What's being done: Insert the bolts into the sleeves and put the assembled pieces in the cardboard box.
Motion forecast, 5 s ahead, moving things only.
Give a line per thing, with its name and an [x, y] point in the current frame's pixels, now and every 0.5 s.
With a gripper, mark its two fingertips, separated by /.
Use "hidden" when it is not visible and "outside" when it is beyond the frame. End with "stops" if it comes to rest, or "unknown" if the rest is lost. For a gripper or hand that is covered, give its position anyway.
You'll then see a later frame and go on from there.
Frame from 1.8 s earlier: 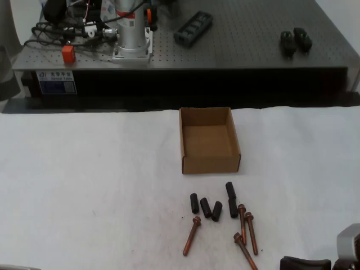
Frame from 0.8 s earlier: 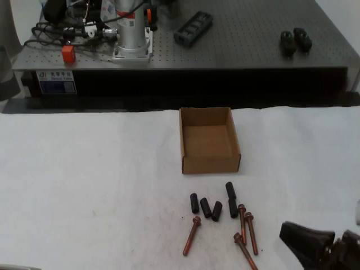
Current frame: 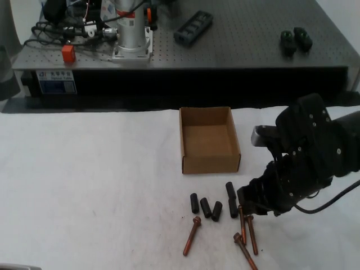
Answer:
copper bolt: [252, 232] [252, 232] [254, 232] [261, 225] [281, 195] [301, 190] [304, 189] [304, 189] [304, 189] [304, 189] [287, 152]
black sleeve: [217, 211] [217, 211] [217, 211] [217, 211] [217, 211] [217, 211] [217, 211] [216, 211] [215, 211] [215, 211] [225, 191]
left gripper: outside outside outside outside [135, 237]/[149, 237] [195, 187]/[207, 193] [212, 192]/[224, 199] [209, 206]/[223, 213] [210, 215]/[220, 219] [212, 219]/[219, 221] [223, 197]/[230, 201]
right gripper: [247, 211]/[262, 213] [248, 223]/[262, 223] [250, 232]/[262, 231] [257, 224]/[264, 223] [276, 190]/[285, 190] [295, 183]/[303, 182] [297, 182]/[305, 181] [297, 182]/[305, 181] [297, 182]/[305, 181] [297, 182]/[305, 181] [282, 144]/[290, 142]

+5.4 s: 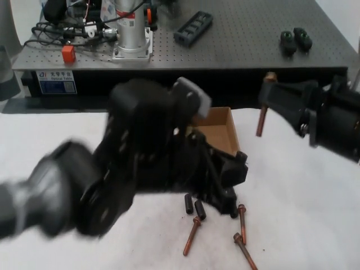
copper bolt: [265, 103] [247, 122] [242, 131] [230, 145] [227, 146] stops
copper bolt: [242, 223] [242, 223] [242, 223] [242, 223] [242, 223] [242, 223] [242, 223] [244, 224] [250, 218] [263, 202] [285, 194]
black sleeve: [238, 164] [241, 167] [238, 158] [230, 145] [227, 143] stops
left gripper: [237, 169]/[245, 173] [239, 173]/[247, 178] [236, 162]/[244, 167] [228, 146]/[236, 151] [222, 143]/[232, 147] [217, 143]/[228, 146] [185, 119]/[199, 123] [144, 132]/[158, 138] [144, 164]/[159, 171] [168, 186]/[179, 192] [176, 191]/[193, 195]
right gripper: [262, 94]/[268, 91] [244, 110]/[250, 106] [246, 116]/[252, 112] [256, 121]/[262, 117] [278, 138]/[286, 134] [304, 158]/[314, 154] [267, 195]/[280, 190] [243, 218]/[254, 216] [247, 219]/[255, 216] [259, 201]/[267, 200] [280, 192]/[289, 191]

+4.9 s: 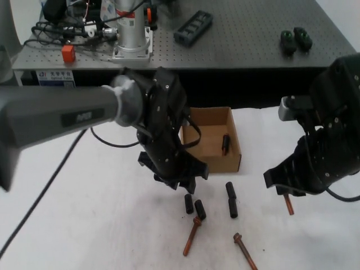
copper bolt: [285, 194] [285, 194] [285, 194] [260, 163] [235, 132] [227, 136] [216, 138] [197, 107] [207, 137] [209, 145] [209, 145]
black sleeve: [189, 204] [190, 204] [188, 204] [204, 187] [220, 170] [223, 160] [215, 140] [198, 105] [208, 134] [210, 141] [210, 142]
black sleeve: [200, 210] [211, 206] [226, 202] stops
left gripper: [174, 187]/[191, 192] [183, 206]/[199, 210] [185, 210]/[191, 211] [201, 192]/[208, 194] [217, 174]/[224, 177] [220, 162]/[228, 167] [211, 141]/[219, 145] [194, 108]/[201, 111] [202, 136]/[209, 138] [178, 107]/[190, 110] [147, 131]/[161, 136]
right gripper: [280, 192]/[289, 191] [280, 193]/[289, 192] [280, 192]/[288, 191] [256, 158]/[263, 156] [231, 123]/[238, 120] [224, 125]/[231, 121] [233, 132]/[241, 127] [276, 143]/[286, 139] [279, 182]/[291, 176] [251, 196]/[265, 197] [235, 212]/[248, 210]

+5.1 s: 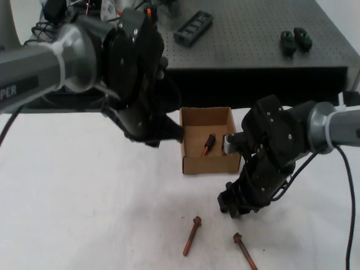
copper bolt: [192, 236] [192, 236] [192, 236] [193, 231] [202, 197] [222, 130] [223, 128] [224, 130] [222, 127] [219, 121] [220, 145]
black sleeve: [234, 208] [237, 207] [260, 196] [280, 188] [271, 194] [219, 196] [222, 168] [224, 160] [222, 141] [219, 119] [219, 144]
left gripper: [141, 139]/[155, 145] [161, 171]/[173, 174] [175, 205]/[187, 211] [188, 227]/[198, 234] [200, 191]/[207, 194] [221, 120]/[227, 124] [222, 117]/[229, 120] [223, 120]/[230, 123] [210, 155]/[220, 162] [194, 199]/[208, 210] [192, 219]/[204, 232]
right gripper: [233, 215]/[245, 212] [237, 214]/[244, 211] [259, 203]/[266, 201] [277, 195]/[285, 193] [266, 202]/[274, 198] [214, 203]/[221, 199] [216, 176]/[222, 172] [217, 168]/[224, 164] [216, 148]/[223, 145] [215, 124]/[222, 123] [221, 160]/[231, 158]

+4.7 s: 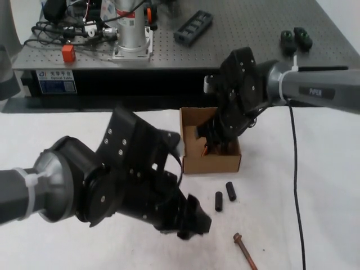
copper bolt: hidden hidden hidden hidden hidden hidden hidden hidden hidden [232, 156] [235, 166]
black sleeve: [231, 191] [231, 191] [231, 191] [230, 191] [237, 193] [275, 203] [287, 211] [281, 212] [259, 206] [238, 199] [233, 181]
left gripper: [195, 214]/[208, 226] [190, 223]/[201, 236] [186, 228]/[196, 241] [186, 229]/[196, 243] [189, 239]/[198, 251] [207, 265]/[219, 267] [227, 269]/[237, 269] [238, 252]/[247, 253] [235, 208]/[244, 210] [232, 163]/[240, 166] [230, 143]/[243, 148]
right gripper: [214, 146]/[223, 145] [226, 170]/[236, 168] [231, 191]/[242, 188] [226, 201]/[237, 197] [235, 200]/[242, 199] [271, 209]/[279, 207] [283, 217]/[291, 214] [277, 219]/[285, 216] [256, 212]/[263, 207] [235, 205]/[241, 199] [229, 186]/[236, 180]

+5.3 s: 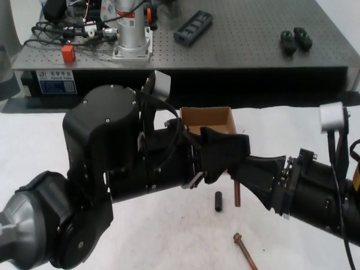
copper bolt: hidden [210, 145] [207, 145] [196, 146] [193, 148] [191, 149] hidden hidden hidden hidden [190, 149]
copper bolt: [237, 175] [243, 137] [218, 140] [213, 146] [213, 146] [213, 146] [213, 146] hidden hidden hidden [213, 146]
copper bolt: [245, 251] [245, 251] [245, 251] [245, 252] [246, 252] [247, 252] [288, 234] [315, 226] [304, 206] [267, 159] [240, 127]
black sleeve: hidden [210, 142] [207, 142] [195, 145] [192, 146] [190, 148] hidden hidden hidden hidden [189, 148]
black sleeve: [219, 201] [219, 201] [219, 201] [219, 201] [219, 201] [219, 201] [219, 201] [219, 201] [216, 194] [222, 181] [230, 174]
black sleeve: [237, 167] [242, 131] [218, 137] [213, 146] [213, 146] [213, 146] [213, 146] hidden hidden hidden [213, 146]
left gripper: [229, 141]/[247, 146] [209, 170]/[224, 176] [189, 195]/[202, 204] [186, 195]/[199, 204] [184, 193]/[196, 201] [182, 191]/[193, 199] [195, 188]/[209, 194] [205, 196]/[221, 203] [210, 198]/[220, 203] [220, 188]/[227, 192] [228, 181]/[236, 186]
right gripper: [232, 169]/[239, 164] [237, 134]/[244, 130] [217, 131]/[225, 129] [222, 124]/[234, 122] [230, 183]/[241, 179] [239, 241]/[248, 237] [282, 232]/[291, 229] [309, 222]/[318, 221] [298, 199]/[306, 196] [263, 150]/[270, 145] [237, 117]/[244, 113]

